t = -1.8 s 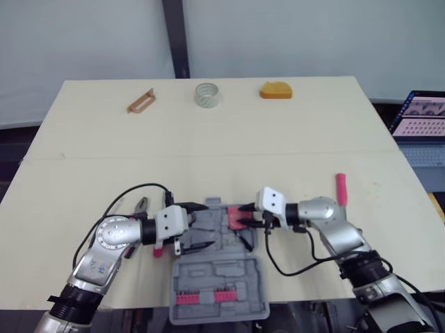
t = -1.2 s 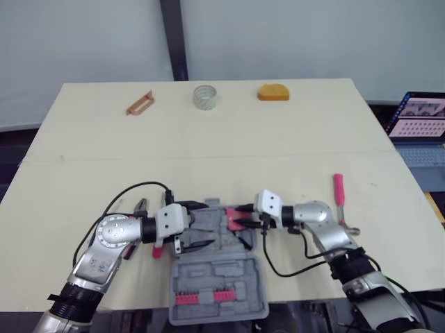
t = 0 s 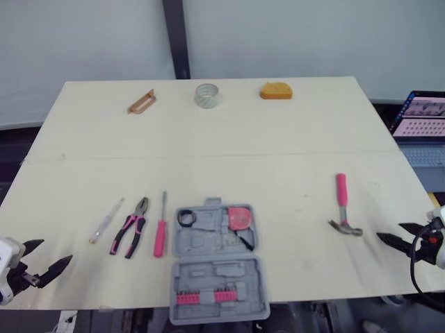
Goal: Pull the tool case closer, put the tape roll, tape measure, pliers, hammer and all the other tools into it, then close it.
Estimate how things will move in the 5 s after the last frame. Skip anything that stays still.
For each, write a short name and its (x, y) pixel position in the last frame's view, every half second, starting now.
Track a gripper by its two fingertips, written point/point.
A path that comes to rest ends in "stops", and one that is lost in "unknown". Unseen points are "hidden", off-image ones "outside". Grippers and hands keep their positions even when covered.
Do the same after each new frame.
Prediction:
pink and black pliers: (132, 227) (132, 227) (132, 227) (132, 227) (133, 226) (134, 225) (135, 225) (137, 224) (136, 222) (139, 210) (154, 186)
left gripper: (44, 240)/(73, 255) (35, 239)/(65, 252) (37, 233)/(67, 246) (86, 223)/(113, 234) (101, 222)/(126, 232) (115, 221)/(139, 230) (127, 220)/(150, 227) (128, 219)/(151, 225) (131, 215)/(149, 217) (140, 202)/(153, 205) (156, 175)/(162, 195)
right gripper: (398, 224)/(376, 233) (399, 226)/(378, 236) (389, 222)/(369, 234) (297, 194)/(289, 221) (278, 192)/(272, 221) (258, 190)/(254, 222) (243, 189)/(240, 223) (243, 189)/(240, 222) (243, 188)/(240, 222) (241, 186)/(238, 221) (220, 161)/(219, 195)

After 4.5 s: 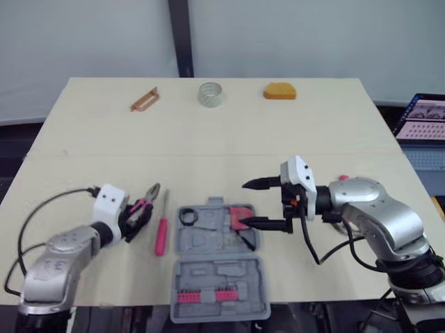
gray tool case: (220, 263) (216, 264) (211, 264) stops
pink and black pliers: (139, 210) (154, 186) (181, 188) (183, 189) (184, 188) (187, 193) (197, 216) (201, 231) (202, 234) stops
clear tester screwdriver: hidden (103, 221) (95, 228) (95, 228) (95, 228) (94, 228) (95, 228) (99, 224) stops
pink tape measure: (243, 219) (238, 218) (232, 218) (232, 218) (232, 218) (231, 218) (230, 219) hidden hidden hidden hidden
left gripper: (140, 202)/(153, 205) (156, 175)/(162, 195) (184, 178)/(186, 198) (186, 178)/(188, 198) (188, 178)/(190, 198) (184, 181)/(186, 205) (161, 203)/(162, 239) (143, 228)/(146, 266) (142, 227)/(145, 265) (145, 225)/(148, 262) (145, 224)/(148, 260)
right gripper: (241, 186)/(238, 221) (220, 161)/(219, 195) (204, 171)/(204, 203) (203, 174)/(203, 200) (199, 180)/(199, 194) (201, 187)/(201, 196) (213, 209)/(213, 217) (218, 223)/(218, 232) (218, 228)/(218, 237) stops

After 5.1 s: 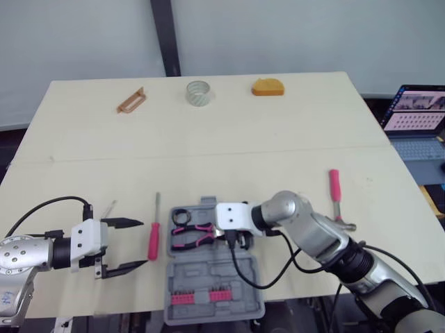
pink and black pliers: (201, 235) (202, 240) (201, 240) (200, 240) (202, 243) (205, 245) stops
left gripper: (145, 223)/(148, 260) (144, 223)/(148, 259) (145, 222)/(149, 258) (147, 221)/(151, 257) (146, 220)/(152, 255) (146, 218)/(152, 253) (131, 219)/(141, 250) (55, 226)/(80, 245) (35, 234)/(64, 249) (46, 234)/(73, 250) (63, 232)/(88, 250)
right gripper: (217, 228)/(217, 237) (215, 230)/(216, 250) (205, 231)/(207, 242) (195, 231)/(197, 234) (204, 223)/(205, 230) (214, 215)/(212, 225) (243, 209)/(238, 223) (352, 211)/(335, 226) (380, 220)/(361, 233) (375, 215)/(358, 230) (366, 207)/(350, 225)

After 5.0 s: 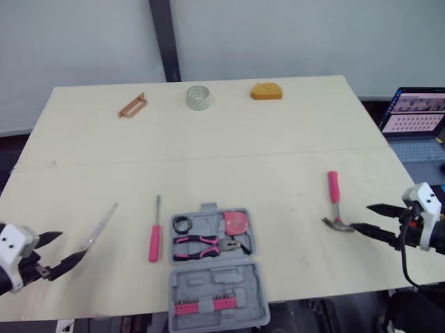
gray tool case: (216, 268) (218, 268) (219, 268) (219, 268) (220, 267) (221, 261) (223, 251) (223, 242) (222, 237) stops
pink and black pliers: (205, 247) (207, 246) (209, 246) (209, 246) (209, 245) (211, 239) (214, 229) (215, 222) (215, 218) stops
pink tape measure: (236, 223) (237, 223) (240, 223) (240, 223) (240, 222) (242, 218) (245, 210) (245, 204) (244, 199) stops
left gripper: (63, 232)/(88, 250) (145, 237)/(146, 240) (165, 262)/(165, 264) (175, 263)/(175, 265) (180, 262)/(180, 264) (183, 256)/(183, 258) (187, 244)/(187, 246) (188, 236)/(188, 238) (188, 231)/(188, 233) stops
right gripper: (366, 207)/(350, 225) (283, 231)/(282, 239) (263, 244)/(262, 246) (261, 250)/(260, 252) (259, 255)/(259, 257) (257, 251)/(257, 254) (257, 242)/(257, 244) (257, 235)/(257, 237) (256, 230)/(256, 232) stops

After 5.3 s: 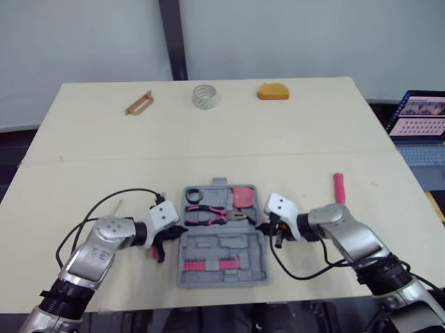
left gripper: (188, 229)/(188, 231) (188, 229)/(188, 231) (188, 230)/(188, 232) (179, 230)/(179, 232) (126, 216)/(135, 223) (37, 226)/(67, 234) (31, 224)/(62, 231) (52, 217)/(80, 225) (90, 209)/(113, 222) (95, 216)/(118, 228) (100, 219)/(108, 222)
right gripper: (255, 227)/(255, 229) (255, 227)/(255, 229) (256, 228)/(256, 230) (260, 228)/(260, 230) (314, 212)/(308, 218) (394, 210)/(373, 219) (399, 207)/(376, 215) (354, 194)/(337, 209) (265, 179)/(261, 208) (249, 180)/(245, 214) (249, 180)/(245, 214)

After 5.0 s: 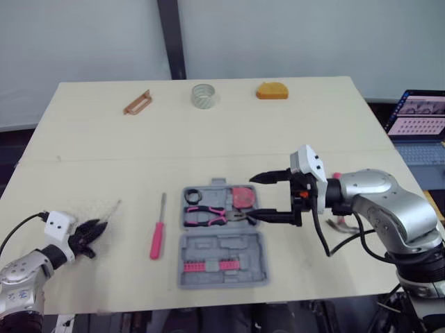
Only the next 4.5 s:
clear tester screwdriver: (102, 225) (102, 219) (116, 209) (170, 216) (194, 225) (209, 229) (213, 231) (218, 233) stops
left gripper: (100, 219)/(108, 222) (102, 216)/(107, 219) (116, 206)/(122, 210) (172, 213)/(175, 221) (196, 221)/(197, 230) (211, 226)/(212, 234) (215, 228)/(216, 236) (218, 230)/(220, 237) stops
right gripper: (249, 180)/(245, 214) (246, 181)/(244, 216) (248, 186)/(248, 223) (261, 203)/(264, 240) (267, 208)/(269, 244) (271, 210)/(273, 244) stops

